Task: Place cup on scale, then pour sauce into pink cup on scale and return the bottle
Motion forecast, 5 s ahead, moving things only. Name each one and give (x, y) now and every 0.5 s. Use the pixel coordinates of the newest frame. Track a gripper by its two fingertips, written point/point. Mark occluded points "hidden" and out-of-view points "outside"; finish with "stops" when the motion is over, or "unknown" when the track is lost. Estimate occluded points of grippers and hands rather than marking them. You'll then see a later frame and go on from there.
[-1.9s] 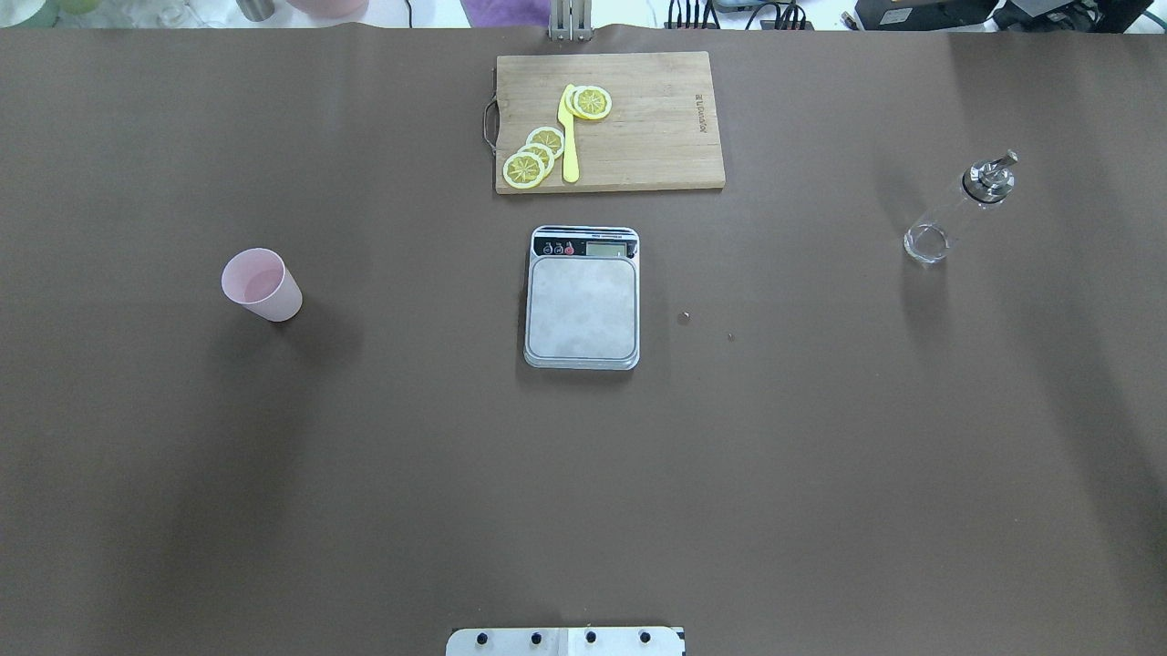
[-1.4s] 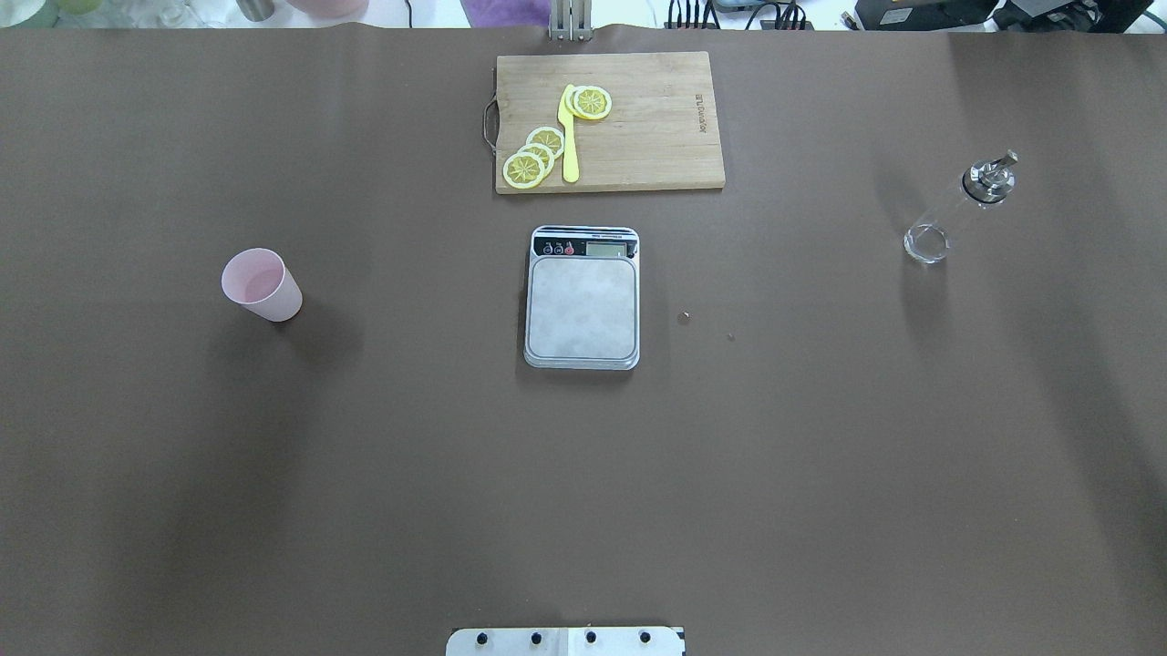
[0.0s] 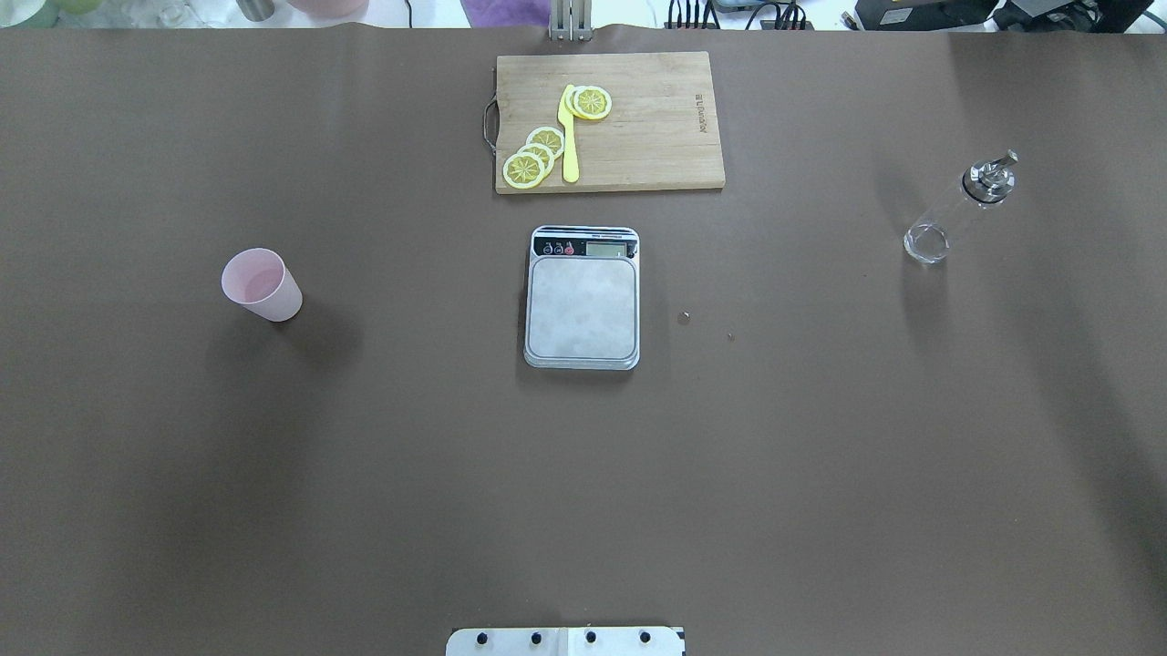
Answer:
pink plastic cup: (263, 284) (263, 284) (263, 284) (263, 284) (263, 284) (263, 284) (264, 283) (266, 281) (268, 279) (304, 255) (372, 241)
left gripper: outside outside outside outside (80, 204)/(77, 219) (192, 237)/(187, 250) (233, 253)/(228, 266) (238, 260)/(232, 273) (242, 267)/(237, 280) (278, 244)/(272, 257) (349, 228)/(340, 242)

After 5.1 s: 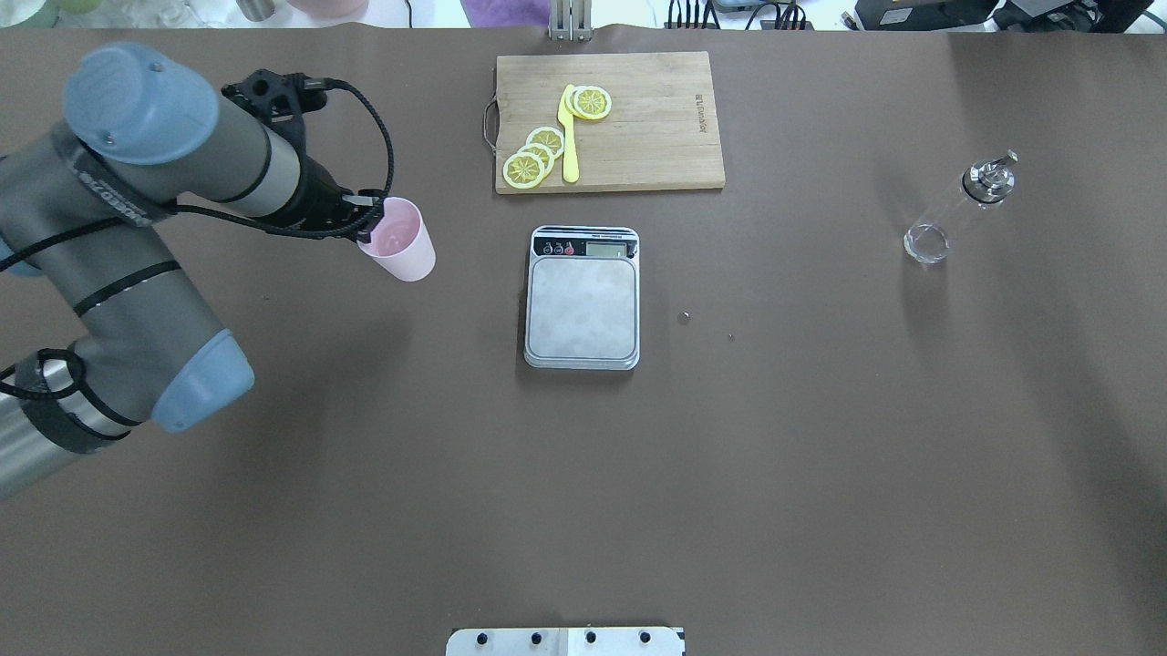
pink plastic cup: (397, 239) (514, 268) (565, 271) (582, 268) (582, 270) stops
left gripper: (376, 226)/(367, 241) (499, 255)/(489, 268) (552, 257)/(541, 270) (569, 255)/(558, 268) (569, 257)/(558, 270) (569, 262)/(558, 275) (569, 266)/(558, 278) (572, 266)/(555, 280) (574, 254)/(554, 269) (505, 202)/(480, 218) outside

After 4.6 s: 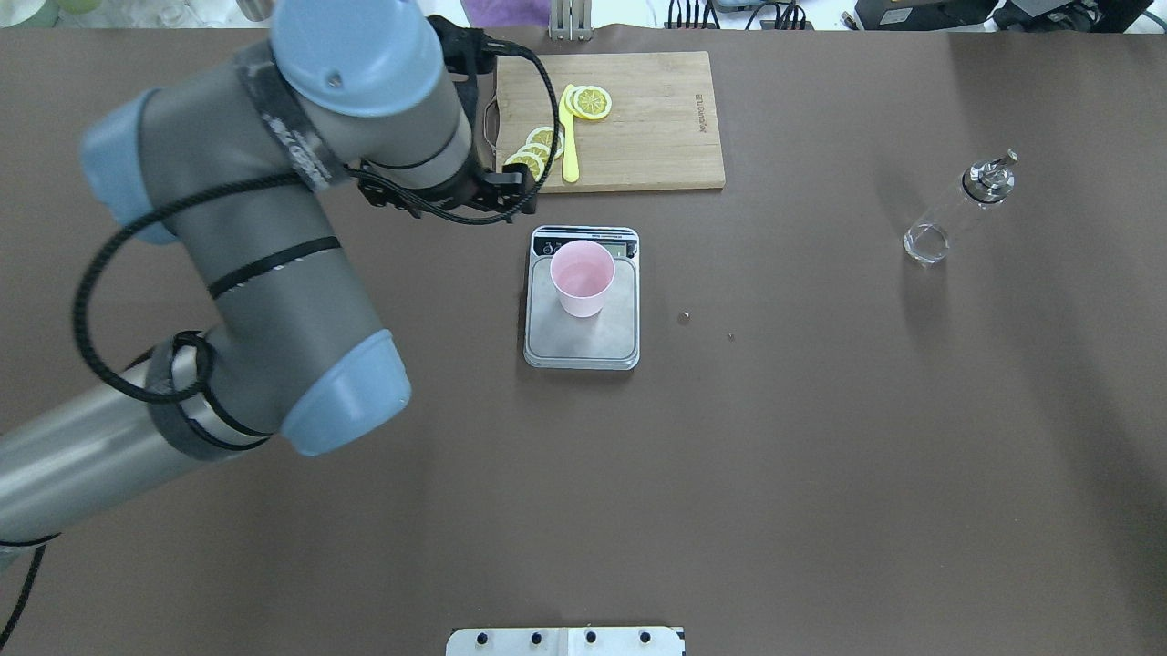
right gripper: outside outside outside (1048, 288)/(1076, 274) (1015, 294)/(1063, 283) (981, 301)/(1049, 293) (949, 287)/(1021, 281) (924, 276)/(996, 269) (906, 272)/(978, 264) (897, 271)/(968, 264) (895, 268)/(966, 261)

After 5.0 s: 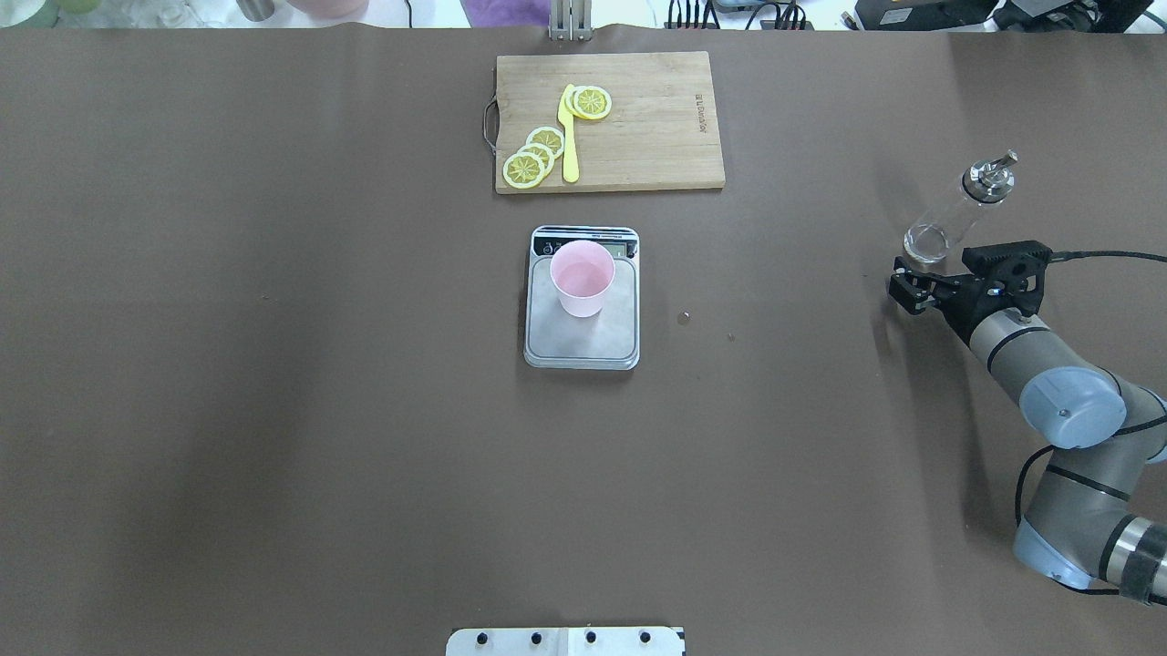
clear glass bottle with metal spout: (957, 211) (957, 211) (957, 211) (957, 211) (957, 211) (956, 210) (952, 204) (950, 193) (941, 189) (924, 191) (898, 193)
right gripper: (895, 268)/(966, 261) (898, 261)/(969, 253) (900, 253)/(971, 245) (902, 246)/(971, 237) (906, 237)/(968, 231) (909, 229)/(965, 223) (909, 220)/(961, 215) (905, 209)/(959, 203) (895, 204)/(949, 198) (876, 207)/(930, 202) (855, 214)/(907, 207)

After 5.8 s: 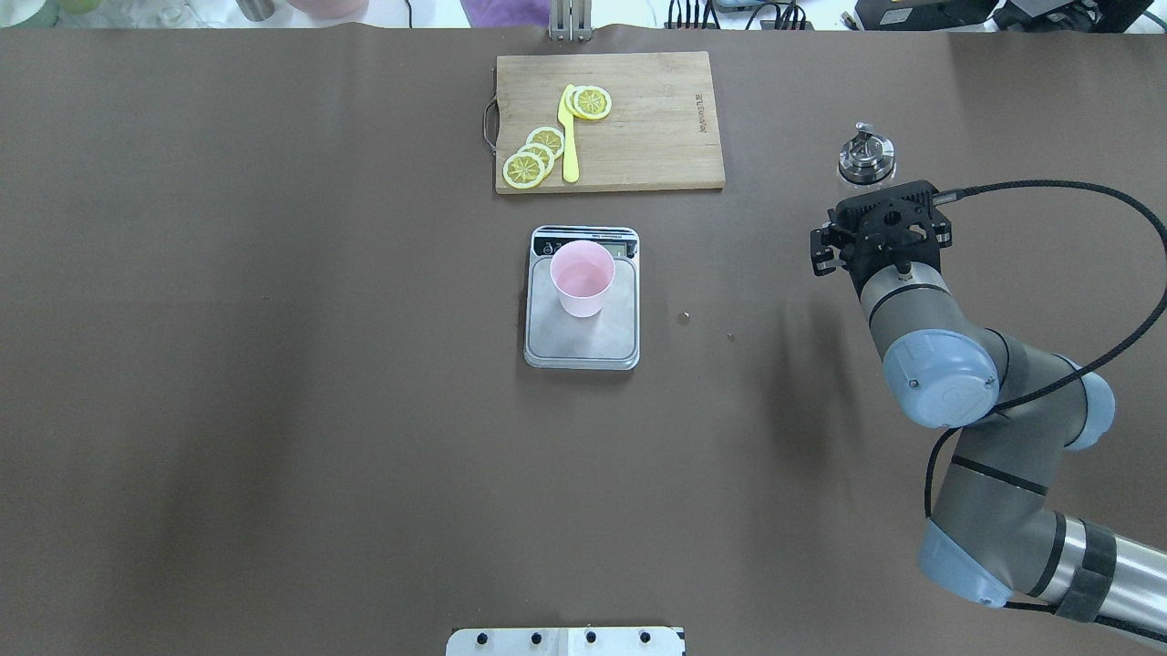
clear glass bottle with metal spout: (852, 197) (834, 200) (811, 218) (780, 241) (771, 249) (768, 251) (766, 253) (757, 244) (762, 244) (764, 247) (749, 245)
right gripper: (819, 228)/(870, 215) (799, 233)/(853, 217) (790, 252)/(841, 227) (772, 274)/(817, 241) (774, 283)/(814, 244) (779, 284)/(815, 241) (784, 284)/(816, 238) (781, 275)/(812, 224) (785, 273)/(816, 222) (787, 275)/(818, 225) (774, 272)/(804, 222)

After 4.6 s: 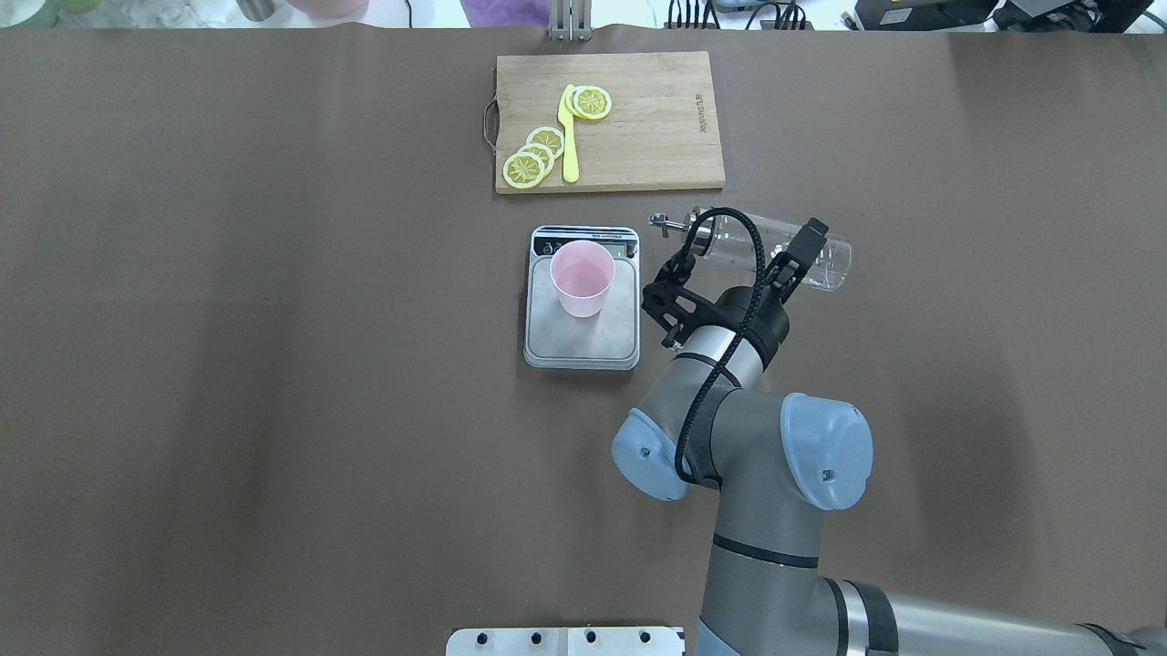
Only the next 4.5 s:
clear glass bottle with metal spout: (764, 248) (746, 245) (735, 243) (729, 247) (720, 251) (709, 257) stops
right gripper: (788, 275)/(819, 226) (771, 272)/(801, 221) (760, 269)/(790, 220) (755, 272)/(786, 223) (746, 278)/(776, 230) (737, 284)/(764, 239) (736, 289)/(763, 245) (740, 288)/(768, 242) stops

